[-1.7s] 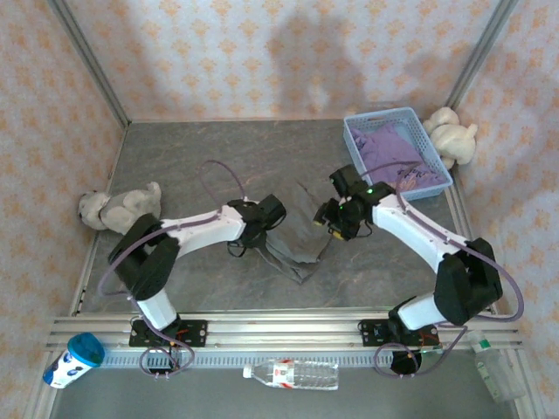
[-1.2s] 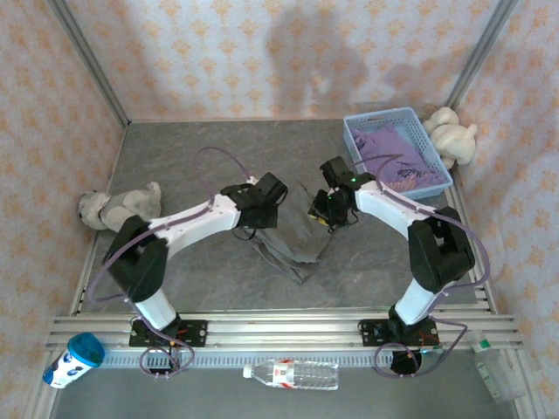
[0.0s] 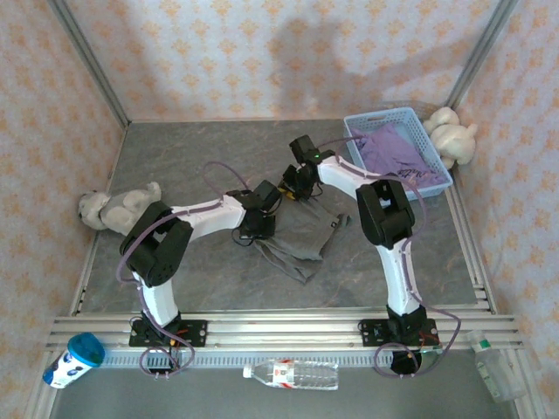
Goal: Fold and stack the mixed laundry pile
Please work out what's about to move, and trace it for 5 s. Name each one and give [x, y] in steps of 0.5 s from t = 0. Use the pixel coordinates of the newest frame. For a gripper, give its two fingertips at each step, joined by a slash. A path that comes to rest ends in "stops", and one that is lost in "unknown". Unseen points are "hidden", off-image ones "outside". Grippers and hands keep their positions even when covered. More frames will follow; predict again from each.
grey garment: [294, 230] [294, 229] [293, 228] [293, 228] [293, 227] [255, 198] [203, 168] [178, 164] [156, 164] [146, 164] [146, 164]
robot's left gripper: [263, 235]/[263, 235] [267, 219]/[267, 219] [275, 221]/[275, 221] [270, 219]/[285, 219] [281, 231]/[305, 235] [254, 208]/[277, 205] [186, 172]/[206, 162] [152, 175]/[171, 164] [126, 181]/[143, 167] [136, 162]/[158, 144] [175, 152]/[198, 134]
robot's right gripper: [282, 190]/[288, 194] [290, 180]/[296, 184] [312, 247]/[318, 250] [312, 231]/[325, 238] [344, 199]/[374, 214] [353, 189]/[383, 204] [360, 174]/[388, 189] [389, 148]/[411, 169] [382, 148]/[403, 167] [378, 162]/[390, 175] [395, 147]/[395, 147]

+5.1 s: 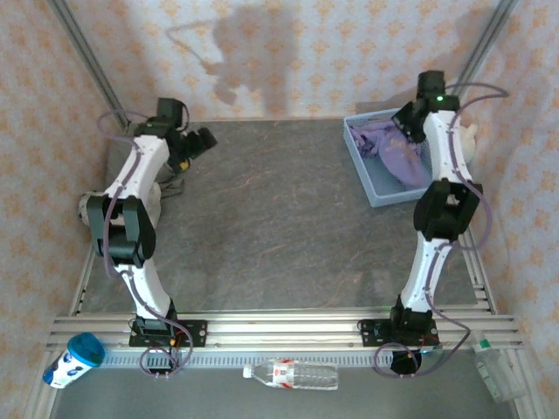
purple T-shirt: [396, 152] [418, 95] [296, 173] [285, 206] [285, 206] [285, 206] [286, 175] [281, 155] [246, 176] [280, 196] [281, 199]
robot's left gripper: [186, 162]/[210, 145] [202, 195]/[227, 178] [179, 207]/[205, 186] [195, 234]/[220, 216] [216, 215]/[233, 201] [232, 198]/[232, 198] [203, 128]/[203, 128] [146, 109]/[146, 109] [116, 105]/[116, 105] [176, 134]/[195, 122] [218, 185]/[237, 177]
robot's right gripper: [402, 130]/[402, 130] [428, 39]/[428, 39] [319, 125]/[319, 126] [334, 191]/[346, 200] [303, 227]/[318, 232] [310, 218]/[310, 218] [346, 152]/[346, 152] [378, 119]/[379, 119] [359, 122]/[359, 122] [346, 111]/[362, 122] [337, 186]/[354, 194]

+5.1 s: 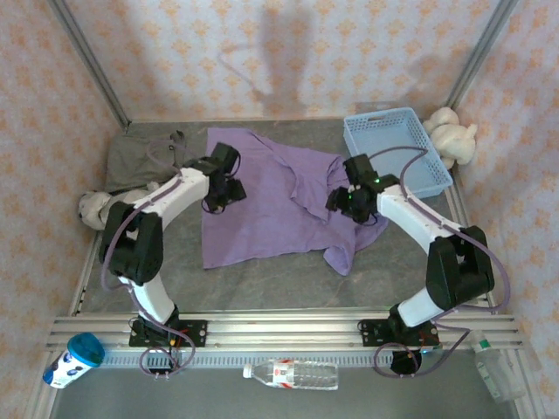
purple T-shirt: [281, 199] [276, 206] [271, 212] [266, 217] [266, 215] [265, 213] [265, 212] [265, 212] [265, 212] stops
robot's left gripper: [220, 204]/[238, 196] [206, 237]/[223, 229] [180, 243]/[200, 237] [176, 247]/[195, 241] [180, 248]/[192, 244] [176, 249]/[187, 246] [182, 221]/[200, 214] [196, 244]/[213, 236] [196, 244]/[211, 236] [193, 236]/[211, 228] [202, 234]/[219, 227]
robot's right gripper: [333, 206]/[350, 213] [318, 242]/[333, 244] [294, 230]/[311, 230] [300, 235]/[311, 235] [311, 216]/[311, 216] [342, 104]/[347, 107] [323, 173]/[337, 177] [306, 191]/[319, 192] [350, 179]/[350, 179] [349, 177]/[362, 178] [343, 251]/[358, 254]

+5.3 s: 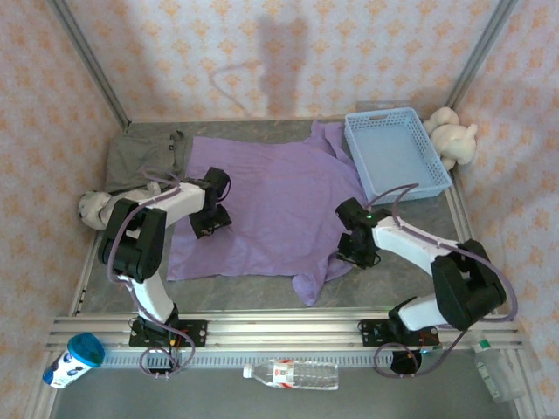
robot's left gripper: [205, 233]/[222, 226] [203, 229]/[219, 222] [197, 222]/[217, 215] [198, 242]/[217, 235] [201, 237]/[219, 230] [201, 237]/[219, 230] [200, 237]/[219, 230] [200, 236]/[219, 230] [193, 229]/[213, 223] [185, 252]/[204, 245] [176, 254]/[196, 245]
robot's right gripper: [344, 259]/[355, 263] [378, 248]/[383, 250] [339, 251]/[350, 253] [321, 271]/[321, 271] [330, 255]/[333, 255] [333, 265]/[343, 266] [339, 275]/[345, 276] [369, 262]/[383, 268] [341, 217]/[358, 220] [320, 217]/[336, 219] [296, 194]/[312, 196]

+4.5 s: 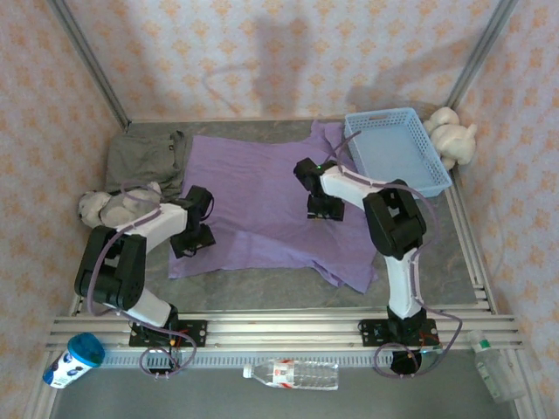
purple T-shirt: [276, 208] [270, 202] [268, 200] [268, 200] [265, 198] [263, 197] [262, 197] [261, 197] [261, 200] [259, 211] [260, 208]
robot's left gripper: [185, 252]/[204, 245] [177, 253]/[196, 244] [193, 196]/[211, 187] [220, 168]/[229, 163] [200, 167]/[208, 160] [200, 160]/[216, 146] [195, 182]/[216, 170] [177, 243]/[199, 229] [175, 248]/[196, 233] [176, 249]/[196, 234] [172, 255]/[193, 240]
robot's right gripper: [319, 217]/[336, 219] [296, 194]/[312, 196] [322, 179]/[339, 183] [333, 178]/[349, 184] [348, 168]/[362, 176] [339, 173]/[353, 180] [340, 225]/[357, 230] [319, 254]/[332, 256] [322, 254]/[322, 254] [304, 267]/[319, 269] [331, 248]/[344, 250]

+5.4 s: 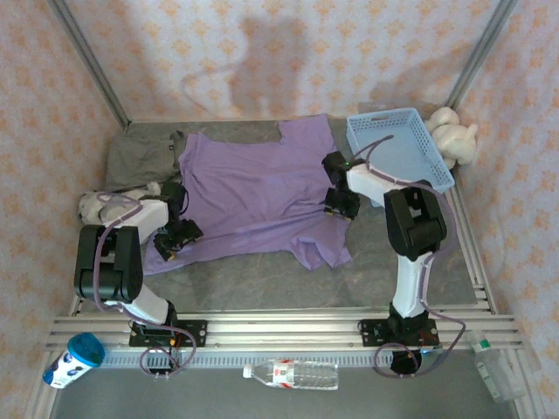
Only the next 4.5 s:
purple T-shirt: [260, 197] [260, 197] [260, 197] [262, 200] [266, 204] [267, 203] [267, 198] [266, 187] stops
robot's left gripper: [173, 254]/[194, 240] [169, 239]/[191, 224] [159, 256]/[178, 238] [158, 261]/[177, 242] [164, 270]/[179, 256] [177, 274]/[179, 272] [176, 231]/[176, 231] [179, 199]/[179, 199] [178, 197]/[194, 187] [208, 220]/[219, 215]
robot's right gripper: [334, 213]/[346, 217] [349, 218]/[361, 222] [344, 254]/[354, 257] [354, 256]/[354, 256] [356, 268]/[356, 268] [364, 263]/[364, 263] [359, 248]/[359, 248] [357, 192]/[357, 193] [346, 166]/[356, 175] [339, 217]/[344, 220]

